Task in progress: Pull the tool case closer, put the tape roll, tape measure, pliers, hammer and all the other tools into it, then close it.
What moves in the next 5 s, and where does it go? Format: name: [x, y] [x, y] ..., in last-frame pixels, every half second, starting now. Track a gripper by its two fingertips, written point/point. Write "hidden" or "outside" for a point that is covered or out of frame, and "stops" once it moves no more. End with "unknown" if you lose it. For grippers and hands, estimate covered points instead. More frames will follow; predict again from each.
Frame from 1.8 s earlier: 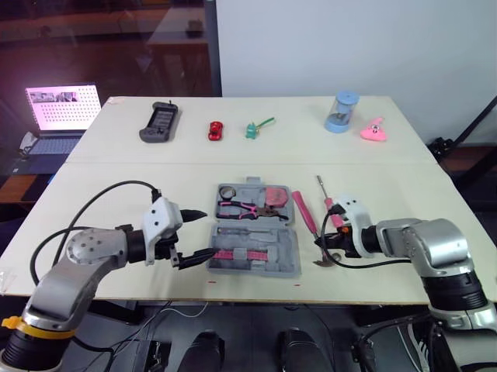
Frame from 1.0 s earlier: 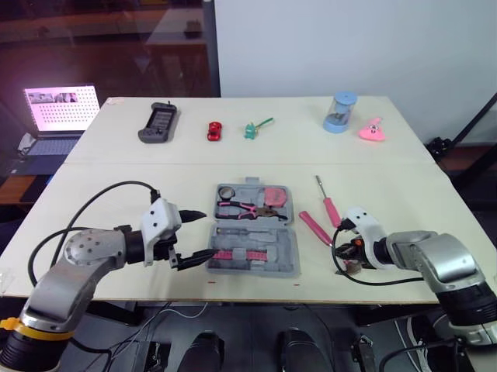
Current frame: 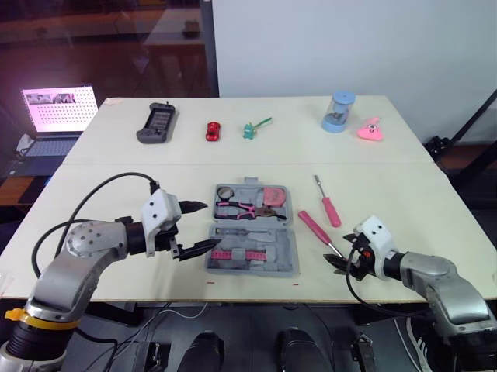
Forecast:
pink-handled hammer: [329, 244] [327, 242] [321, 221] [285, 223] [262, 238] [257, 242] [252, 242] [246, 242] stops
left gripper: [209, 205]/[222, 239] [207, 208]/[220, 242] [204, 212]/[216, 246] [197, 221]/[208, 255] [189, 228]/[202, 262] [187, 230]/[200, 265] [188, 231]/[200, 265] [189, 231]/[201, 266] [187, 228]/[200, 262] [186, 230]/[198, 264] [184, 230]/[197, 265]
right gripper: [323, 255]/[342, 236] [328, 252]/[336, 244] [328, 229]/[330, 225] [298, 227]/[299, 223] [276, 239]/[276, 235] [268, 242]/[269, 236] [260, 241]/[263, 235] [252, 241]/[256, 234] [243, 232]/[244, 228] [240, 237]/[241, 235] [241, 242]/[241, 240]

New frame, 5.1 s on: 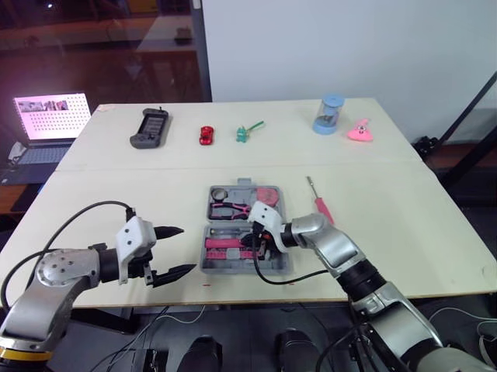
pink-handled screwdriver: [323, 202] [323, 202] [328, 205] [328, 205] [326, 203] [322, 202] [331, 216] [326, 232] [316, 240] stops
left gripper: [184, 230]/[196, 265] [144, 215]/[165, 235] [68, 250]/[101, 254] [122, 224]/[145, 239] [166, 217]/[183, 243] [171, 215]/[189, 242] [178, 210]/[196, 237] [186, 209]/[202, 236] [191, 213]/[206, 241] stops
right gripper: [241, 243]/[241, 240] [287, 210]/[302, 191] [370, 227]/[401, 215] [341, 203]/[370, 191] [319, 196]/[341, 188] [313, 199]/[324, 196] [322, 213]/[330, 210] [317, 228]/[326, 226] [307, 235]/[316, 232] [317, 220]/[339, 213] [334, 237]/[328, 209]

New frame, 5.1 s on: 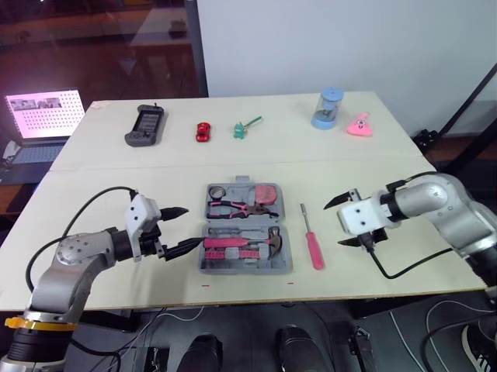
pink-handled screwdriver: [315, 240] [315, 240] [316, 241] [325, 242] [345, 243] [331, 226] [331, 224] [330, 223] [330, 223] [319, 219] [287, 226]
left gripper: [189, 210]/[204, 239] [184, 216]/[202, 244] [176, 219]/[197, 247] [178, 218]/[199, 245] [189, 198]/[208, 227] [201, 201]/[217, 233] [201, 201]/[217, 233] [199, 198]/[214, 230] [196, 200]/[211, 232] [191, 205]/[206, 237] [180, 219]/[194, 250]
right gripper: [337, 243]/[323, 209] [326, 249]/[301, 231] [319, 240]/[299, 238] [326, 244]/[322, 243] [339, 244]/[343, 237] [324, 222]/[331, 218] [313, 217]/[337, 206] [318, 209]/[340, 200] [318, 221]/[334, 213] [311, 220]/[316, 214] [279, 230]/[282, 223]

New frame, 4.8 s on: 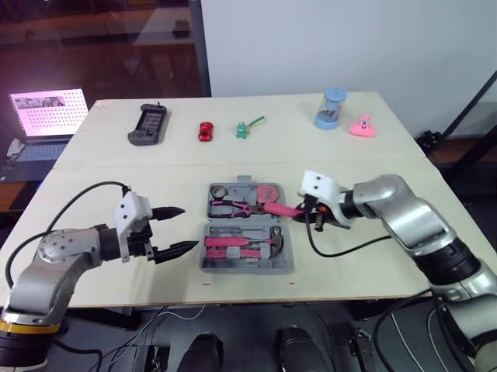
pink-handled screwdriver: [302, 215] [264, 243] [246, 258] [242, 262] [241, 263] [241, 263] [241, 263] [241, 263] [241, 263] [243, 263] [246, 267]
left gripper: [186, 211]/[200, 242] [173, 231]/[187, 261] [168, 242]/[182, 272] [167, 241]/[181, 271] [170, 235]/[183, 266] [173, 230]/[186, 261] [173, 225]/[186, 255] [176, 222]/[182, 234] [190, 221]/[190, 222] [206, 221]/[206, 222] [215, 224]/[215, 225]
right gripper: [294, 218]/[297, 211] [258, 247]/[259, 241] [240, 262]/[240, 255] [232, 270]/[232, 249] [229, 257]/[228, 234] [228, 252]/[228, 243] [232, 242]/[233, 240] [273, 224]/[273, 222] [292, 221]/[292, 220] [285, 223]/[285, 221] [281, 224]/[281, 222]

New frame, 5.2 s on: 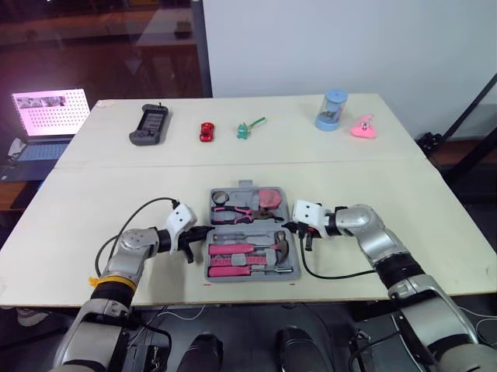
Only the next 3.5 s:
pink-handled hammer: [249, 247] [248, 263] [248, 267] [250, 266] [252, 266] [252, 266] [248, 266] [246, 264]
pink-handled screwdriver: [247, 270] [248, 288] [246, 291] [248, 291] [250, 291] [250, 291] [246, 291] [245, 290]
grey tool case: [251, 234] [249, 248] [250, 252] [252, 252] [254, 252] [254, 252] [251, 251] [248, 246]
left gripper: [215, 227]/[215, 229] [212, 242]/[212, 243] [213, 244]/[213, 246] [224, 253]/[224, 255] [236, 261]/[236, 263] [241, 269]/[241, 271] [243, 269]/[243, 271] [245, 268]/[245, 270]
right gripper: [281, 226]/[281, 225] [280, 238]/[280, 236] [281, 244]/[281, 243] [285, 236]/[293, 230] [290, 228]/[304, 218] [283, 223]/[282, 219] [271, 216]/[266, 208] [270, 206]/[269, 202]

